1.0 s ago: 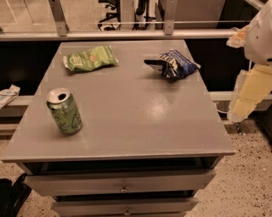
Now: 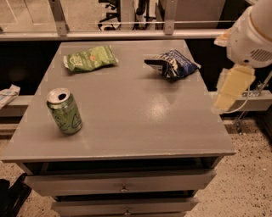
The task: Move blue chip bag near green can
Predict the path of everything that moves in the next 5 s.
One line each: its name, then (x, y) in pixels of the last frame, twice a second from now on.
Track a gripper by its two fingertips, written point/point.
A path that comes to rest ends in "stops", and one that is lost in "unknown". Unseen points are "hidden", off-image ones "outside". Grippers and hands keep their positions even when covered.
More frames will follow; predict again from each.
blue chip bag: (173, 65) (173, 65) (173, 65) (173, 63) (173, 61) (170, 60) (164, 56) (156, 55) (140, 61) (119, 78) (104, 94)
robot gripper: (215, 111)/(215, 42) (190, 97)/(196, 39) (164, 82)/(177, 36) (164, 77)/(174, 42) (163, 73)/(171, 48) (162, 64)/(168, 51) (161, 55)/(164, 47) (155, 53)/(158, 44) (142, 59)/(145, 47) (124, 76)/(126, 64) (110, 92)/(112, 79)

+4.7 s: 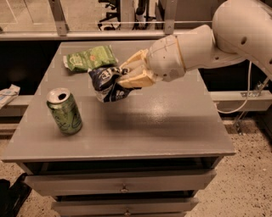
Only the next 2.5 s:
blue chip bag: (112, 84) (100, 99) (96, 106) (95, 108) (97, 110) (98, 111)
robot gripper: (118, 82)/(119, 69) (106, 97)/(108, 84) (100, 107)/(102, 93) (101, 112)/(101, 99) (108, 128)/(100, 89) (132, 124)/(120, 71)

